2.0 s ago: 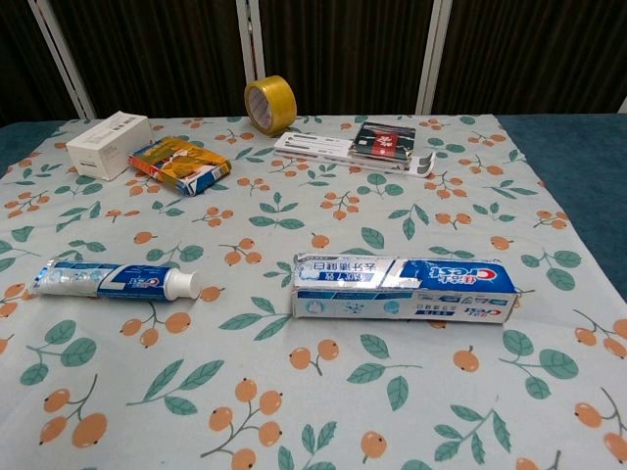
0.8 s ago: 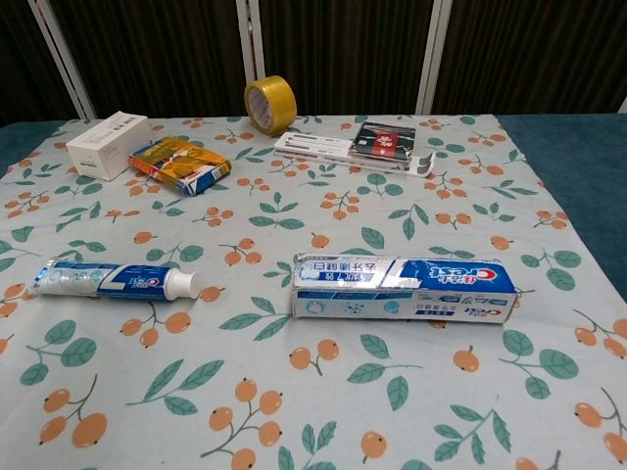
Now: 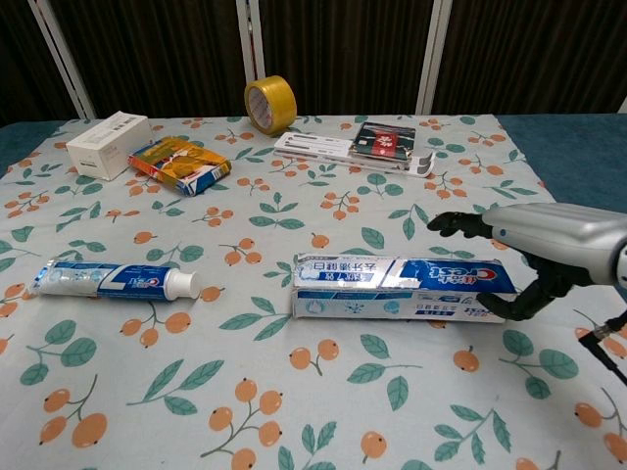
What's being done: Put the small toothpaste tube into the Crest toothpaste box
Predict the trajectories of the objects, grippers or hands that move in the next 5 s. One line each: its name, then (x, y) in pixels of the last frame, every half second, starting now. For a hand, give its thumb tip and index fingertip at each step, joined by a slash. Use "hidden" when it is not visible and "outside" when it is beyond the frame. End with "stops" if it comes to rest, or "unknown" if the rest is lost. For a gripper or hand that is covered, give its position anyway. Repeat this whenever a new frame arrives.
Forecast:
Crest toothpaste box: (405, 288) (407, 297) (417, 283) (460, 223) (477, 200) (481, 194) (484, 189) (483, 181) (482, 177) (485, 165) (492, 151)
small toothpaste tube: (117, 281) (117, 281) (117, 281) (117, 281) (117, 281) (117, 281) (109, 285) (116, 179) (183, 86) (267, 61) (340, 46)
left robot hand: outside outside outside outside (56, 294)/(104, 242) (68, 309)/(111, 257) (85, 303)/(110, 267) (98, 193)/(118, 160) (158, 98)/(183, 63) (235, 69)/(265, 33) (302, 49)/(337, 13)
right robot hand: (479, 298)/(429, 226) (446, 323)/(405, 263) (451, 308)/(428, 247) (497, 255)/(478, 180) (513, 234)/(496, 157) (516, 230)/(501, 152) (519, 225)/(506, 147) (522, 216)/(508, 138) (523, 214)/(510, 134) (524, 206)/(514, 127) (527, 198)/(522, 119)

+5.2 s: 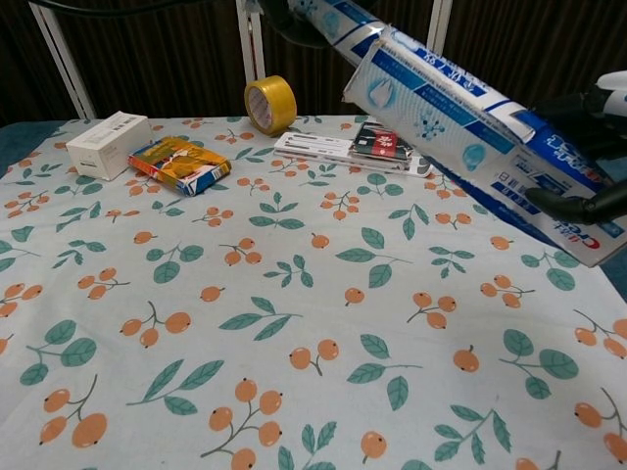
Crest toothpaste box: (494, 146) (519, 78) (541, 29) (554, 3) (573, 0) hidden hidden hidden hidden hidden hidden
right robot hand: (528, 195)/(524, 117) (535, 140)/(547, 58) (548, 74)/(576, 12) (578, 10)/(602, 0) outside outside outside outside outside outside outside

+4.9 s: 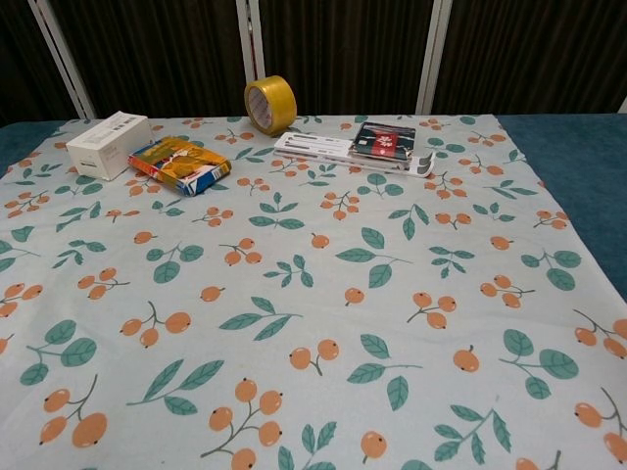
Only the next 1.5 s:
Crest toothpaste box: hidden (552, 176) (526, 313) (519, 339)
right robot hand: outside (600, 180)/(568, 143) (548, 310)/(514, 260) (562, 340)/(514, 242)

